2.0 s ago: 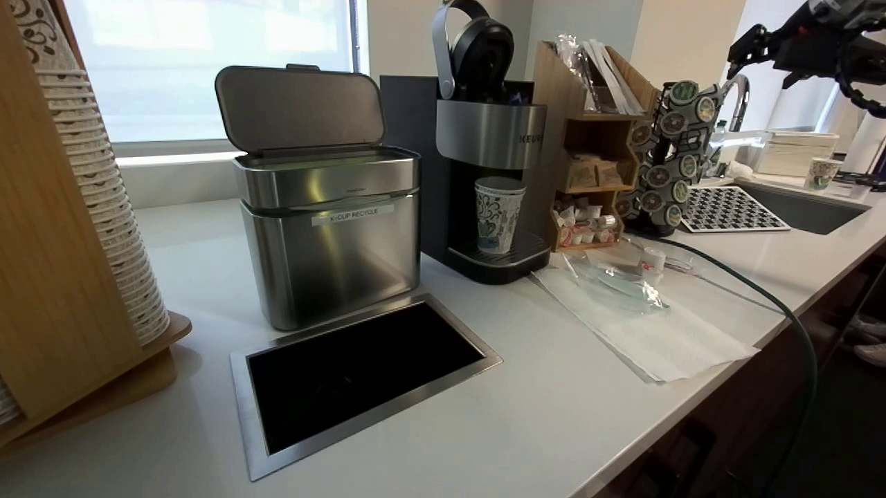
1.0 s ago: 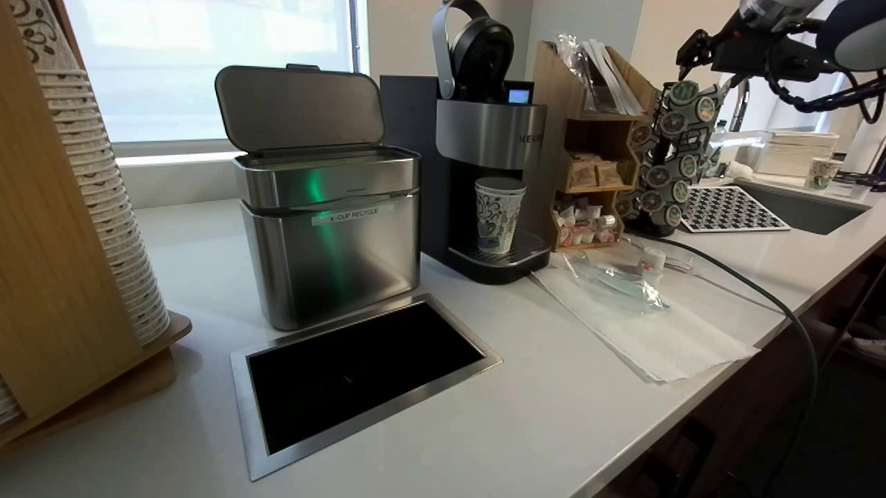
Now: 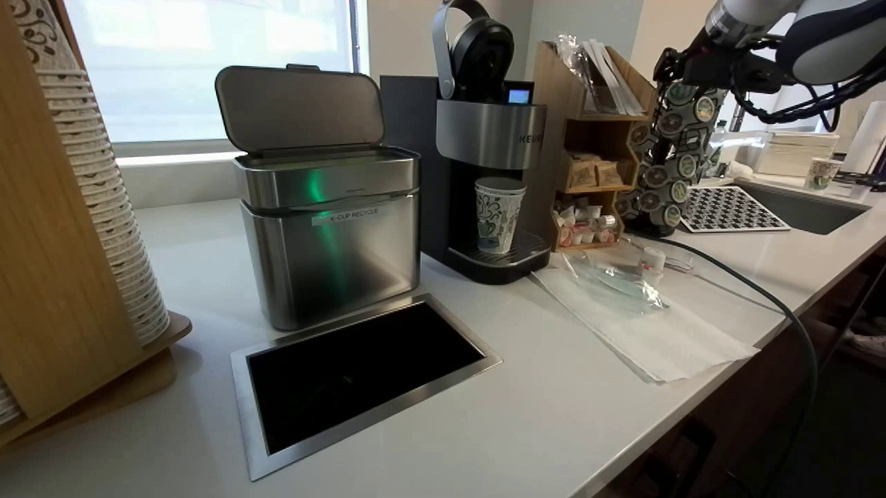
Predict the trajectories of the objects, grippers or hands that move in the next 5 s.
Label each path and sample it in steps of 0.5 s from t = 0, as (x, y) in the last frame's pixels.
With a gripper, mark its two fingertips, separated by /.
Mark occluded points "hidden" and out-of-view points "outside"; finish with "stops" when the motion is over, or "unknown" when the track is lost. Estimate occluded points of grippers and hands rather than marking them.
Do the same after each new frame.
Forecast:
white coffee pod: (678, 94) (671, 94) (663, 94) (662, 94) (663, 93) (666, 92) (659, 148) (640, 224) (635, 239) stops
gripper: (694, 94)/(660, 91) (686, 95)/(663, 93) (674, 95)/(670, 95) (669, 94)/(668, 94) (664, 94)/(664, 94) (671, 91)/(670, 91) (685, 76)/(684, 76) (694, 78)/(692, 77) (718, 115)/(692, 110) (729, 164)/(683, 158) (693, 195)/(649, 188)

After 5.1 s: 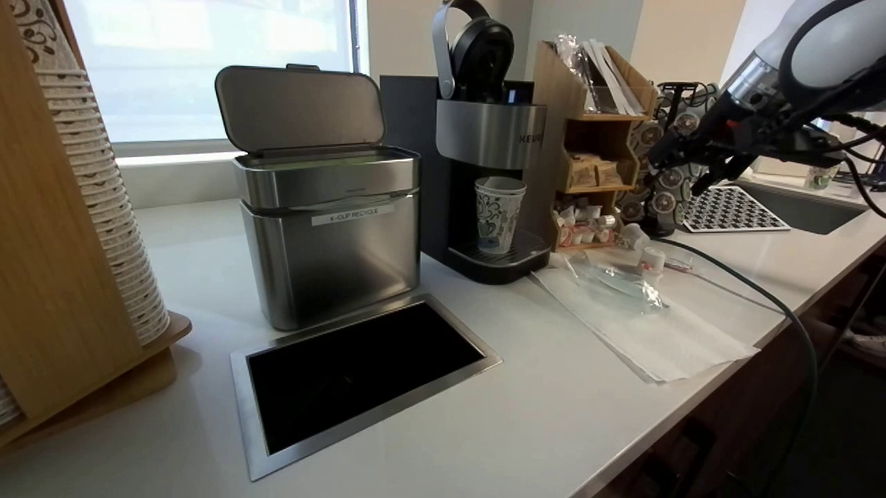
white coffee pod: (635, 239) (635, 239) (635, 239) (636, 240) (638, 241) (645, 246) (653, 252) (662, 258) stops
gripper: (692, 192)/(647, 185) (691, 200)/(647, 193) (687, 222)/(642, 219) (670, 236)/(628, 233) (658, 247)/(619, 242) (659, 251)/(622, 246) (663, 249)/(625, 243) (676, 254)/(638, 246) (688, 262)/(649, 254) (694, 247)/(654, 238) (714, 255)/(666, 243)

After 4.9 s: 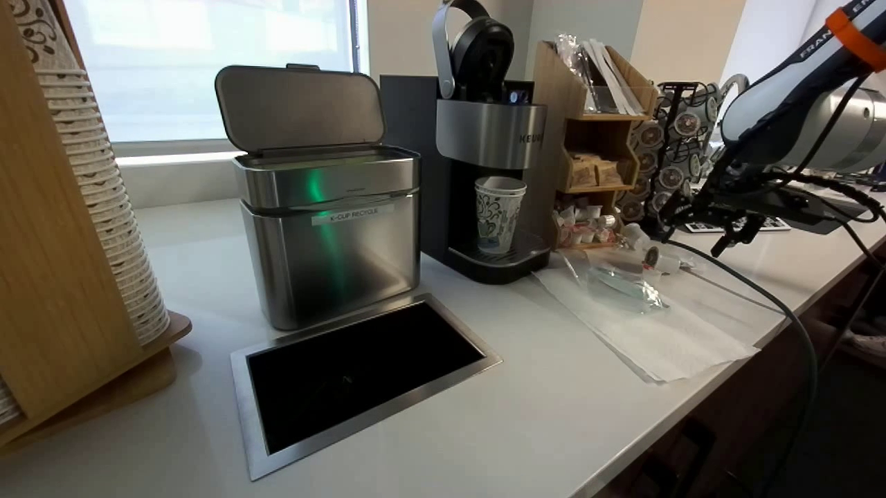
white coffee pod: (662, 260) (662, 260) (662, 260) (662, 260) (662, 260) (662, 260) (660, 259) (660, 259) (659, 259) (650, 250) (649, 234)
gripper: (711, 254)/(664, 242) (703, 251)/(653, 234) (685, 244)/(636, 225) (684, 249)/(638, 227) (677, 254)/(642, 230) (673, 262)/(642, 238) (666, 269)/(638, 245) (664, 269)/(641, 248) (657, 265)/(643, 252) (652, 257)/(636, 244) (661, 242)/(637, 229)

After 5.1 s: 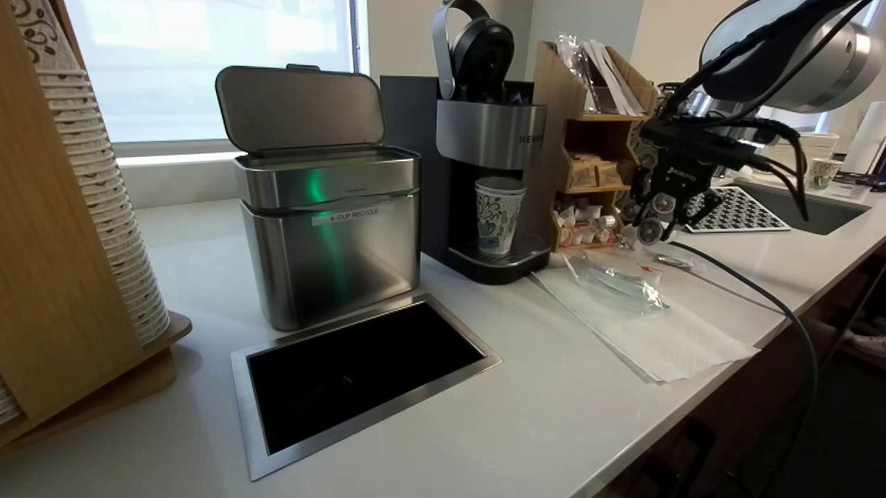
white coffee pod: (649, 232) (650, 225) (651, 217) (652, 207) (649, 157) (637, 117) (612, 88) (601, 82) (596, 72) (604, 58) (583, 69)
gripper: (663, 239)/(638, 227) (670, 224)/(642, 214) (671, 225)/(642, 215) (668, 214)/(640, 205) (666, 161)/(639, 148) (659, 122)/(636, 102) (632, 98)/(610, 73) (620, 94)/(599, 67) (614, 85)/(594, 57) (628, 66)/(608, 36) (602, 77)/(583, 50)

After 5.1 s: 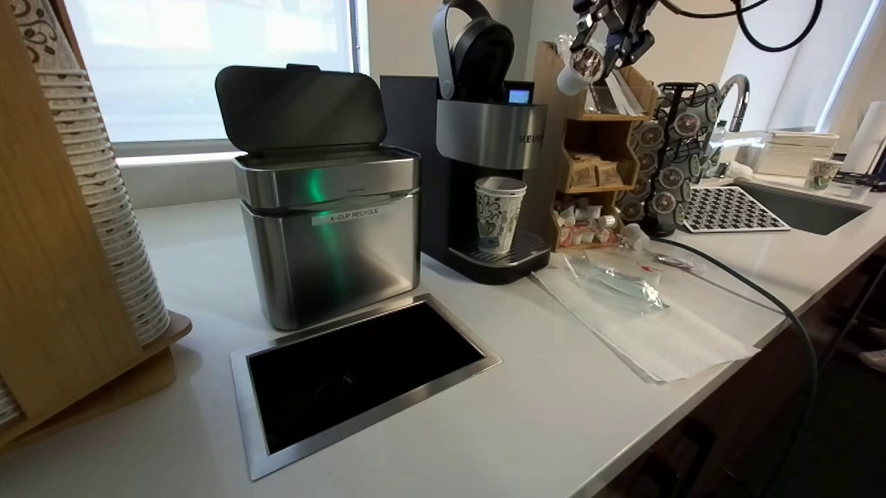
white coffee pod: (580, 71) (604, 84) (615, 87) (620, 84) (624, 82) (626, 66) (607, 53) (584, 46) (576, 47) (560, 44) (536, 47)
gripper: (601, 80)/(581, 54) (632, 91)/(614, 78) (641, 79)/(631, 76) (641, 80)/(631, 76) (648, 76)/(638, 76) (646, 57)/(647, 63) (627, 39)/(640, 44) (589, 39)/(609, 42) (585, 37)/(607, 40) (563, 32)/(592, 31) (526, 36)/(554, 34)

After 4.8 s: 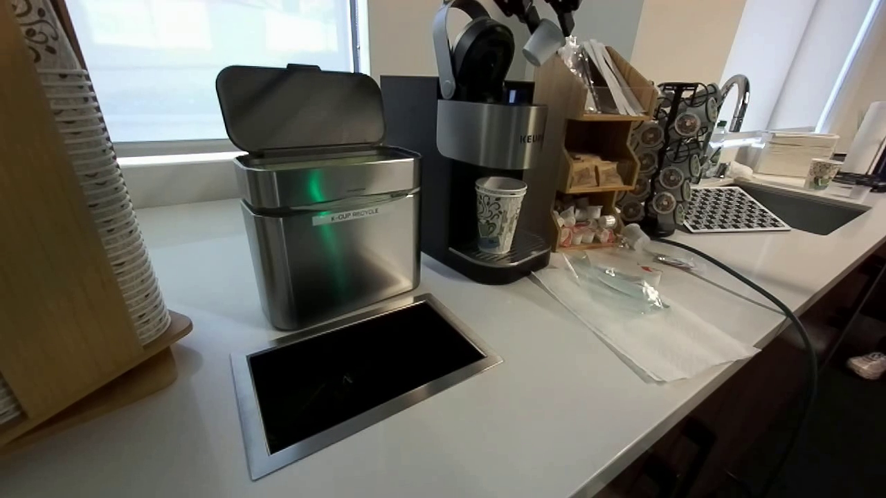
white coffee pod: (543, 43) (525, 54) (521, 63) (525, 73) (527, 79) (527, 81) (525, 82) (519, 82) stops
gripper: (540, 29)/(568, 27) (517, 39)/(546, 36) (515, 47)/(544, 43) (522, 59)/(551, 54) (521, 68)/(550, 63) (520, 68)/(548, 63) (519, 68)/(547, 62) (507, 69)/(536, 65) (506, 69)/(534, 65) (508, 71)/(536, 67) (513, 77)/(541, 73)

